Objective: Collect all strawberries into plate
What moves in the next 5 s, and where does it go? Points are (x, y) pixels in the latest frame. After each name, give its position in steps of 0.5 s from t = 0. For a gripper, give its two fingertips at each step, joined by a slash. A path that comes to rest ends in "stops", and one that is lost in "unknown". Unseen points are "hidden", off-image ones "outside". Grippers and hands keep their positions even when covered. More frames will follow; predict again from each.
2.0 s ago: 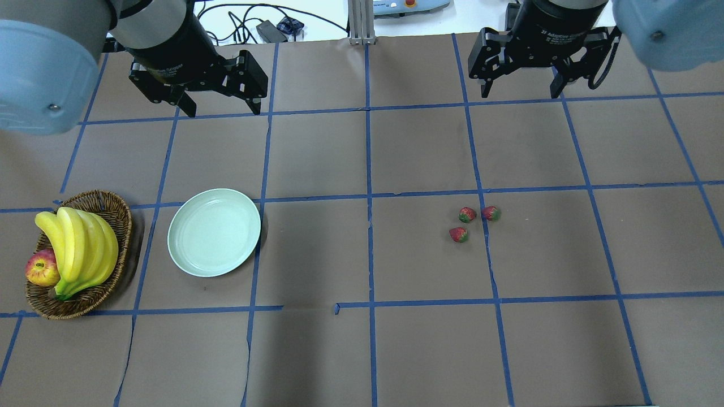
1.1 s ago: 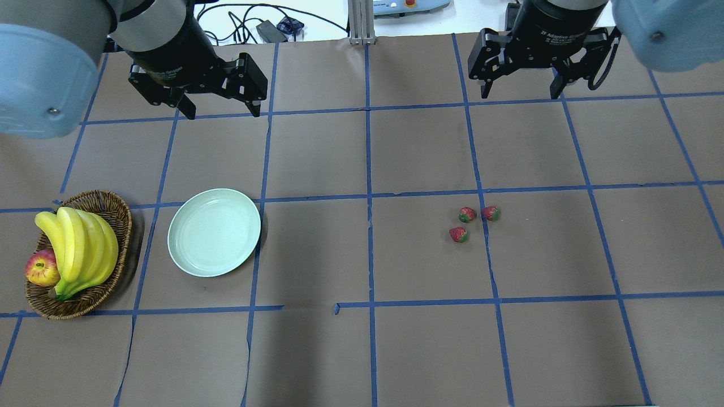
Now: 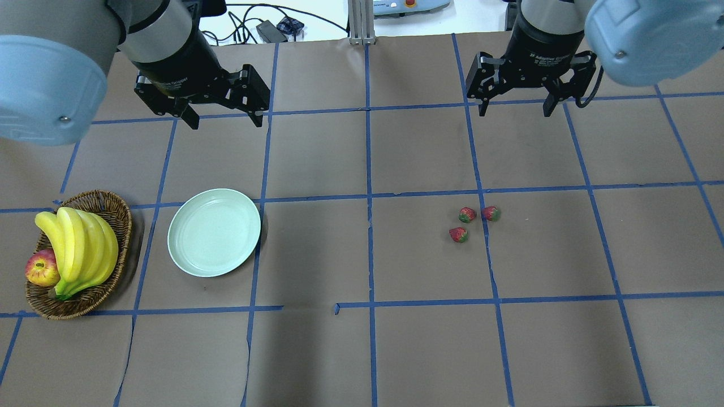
red strawberry: (491, 213) (491, 213) (491, 213) (491, 213) (491, 213) (491, 213) (494, 213) (495, 211) (490, 180) (432, 167) (371, 174)
robot's right gripper: (483, 112)/(543, 112) (481, 148)/(533, 149) (493, 177)/(539, 182) (483, 199)/(527, 200) (481, 204)/(519, 205) (481, 206)/(516, 206) (487, 210)/(506, 211) (489, 208)/(503, 208) (490, 177)/(504, 177) (431, 159)/(446, 159) (346, 181)/(361, 181)

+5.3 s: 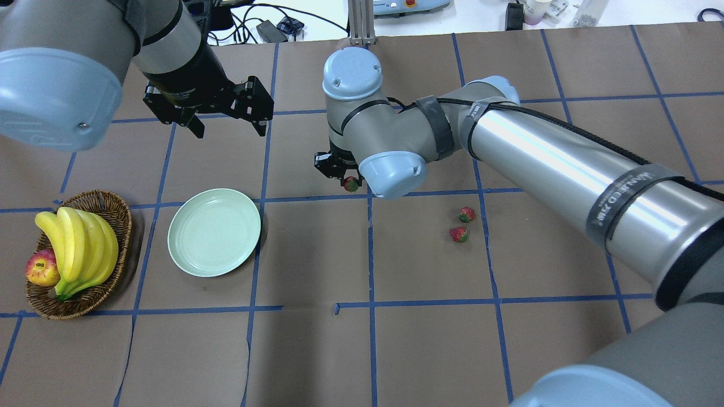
red strawberry: (351, 183) (331, 212) (329, 212) (329, 211) (329, 211) (329, 211) (329, 211) (329, 211) (329, 211) hidden hidden
red strawberry: (467, 215) (467, 215) (467, 215) (467, 215) (467, 215) (467, 215) (468, 213) (468, 209) (451, 188) (387, 215) (344, 244)
robot's right gripper: (330, 195)/(344, 196) (326, 206)/(341, 207) (339, 200)/(381, 202) (420, 199)/(462, 199) (447, 212)/(489, 211) (454, 218)/(486, 218) (453, 218)/(484, 218) (461, 212)/(476, 212) (427, 190)/(442, 191) (350, 223)/(365, 224) (335, 249)/(351, 250)

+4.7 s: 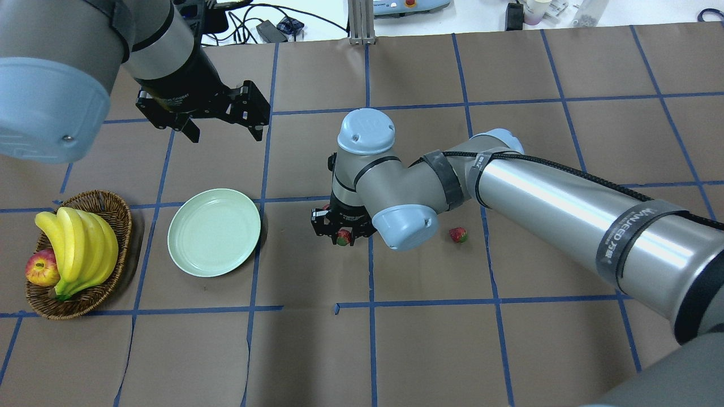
red strawberry: (459, 234) (459, 234) (459, 234) (459, 234) (459, 234) (459, 234) (456, 233) (440, 223) (405, 206) (326, 211) (304, 235)
robot's right gripper: (336, 240)/(352, 241) (332, 250)/(361, 251) (348, 233)/(388, 235) (399, 200)/(440, 202) (430, 225)/(471, 223) (435, 236)/(474, 234) (443, 240)/(468, 239) (442, 226)/(457, 225) (398, 206)/(412, 208) (318, 209)/(333, 213) (298, 235)/(313, 238)

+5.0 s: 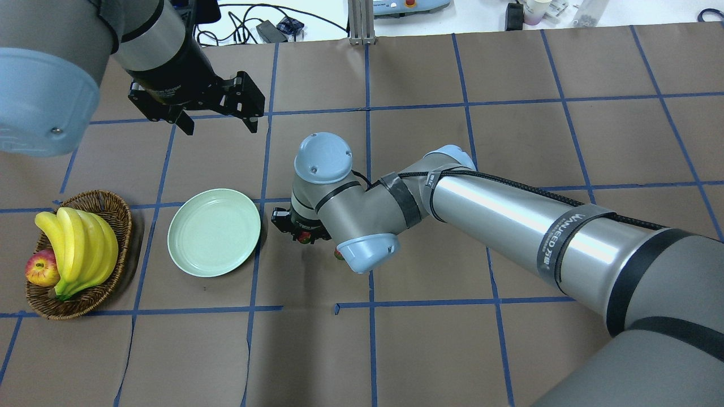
robot's right gripper: (298, 236)/(313, 239) (290, 236)/(323, 243) (333, 206)/(376, 215) (421, 148)/(474, 161) (485, 112)/(549, 121) (494, 103)/(558, 104) (487, 101)/(549, 101) (486, 104)/(548, 102) (470, 103)/(530, 97) (466, 107)/(521, 98) (471, 106)/(530, 103)

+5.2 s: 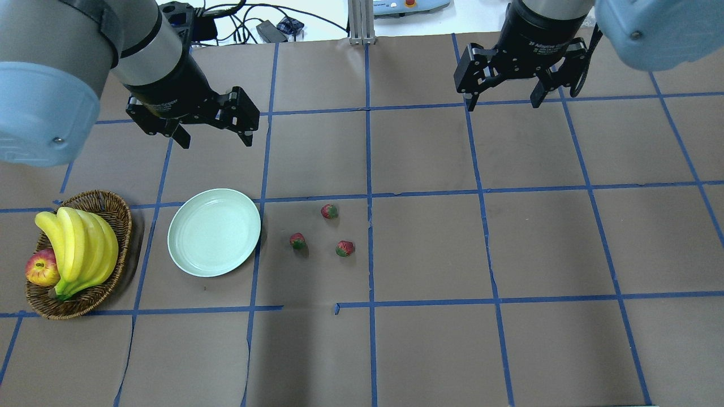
red strawberry: (297, 241) (297, 241) (297, 241) (297, 241) (297, 238) (296, 236) (279, 229) (240, 216) (227, 226) (223, 244) (219, 262)
robot's left gripper: (191, 144)/(248, 141) (196, 158)/(250, 158) (248, 191)/(293, 189) (274, 228)/(314, 228) (281, 240)/(315, 241) (290, 243)/(308, 244) (279, 220)/(293, 220) (235, 211)/(250, 212) (212, 226)/(227, 227) (221, 206)/(262, 205) (285, 185)/(325, 179)

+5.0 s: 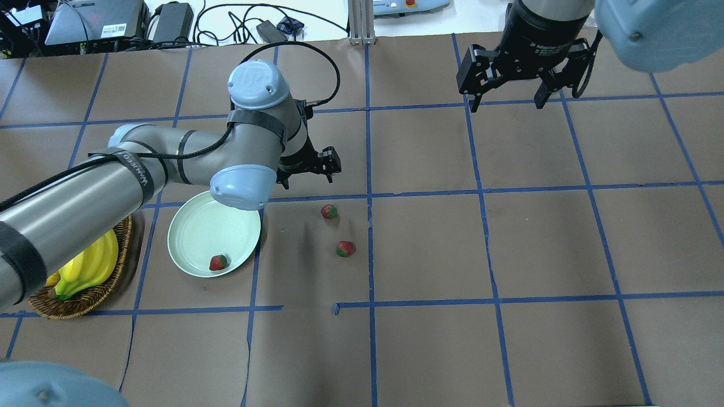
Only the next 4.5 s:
red strawberry: (329, 211) (329, 211) (320, 209) (305, 206) (283, 211) (251, 230) (223, 246) stops
robot's left gripper: (287, 185)/(327, 179) (313, 199)/(350, 192) (318, 211)/(342, 206) (317, 213)/(332, 210) (260, 205)/(276, 205) (222, 229)/(238, 229) (235, 220)/(275, 217) (301, 220)/(343, 214) (324, 238)/(362, 232) (329, 245)/(362, 240)

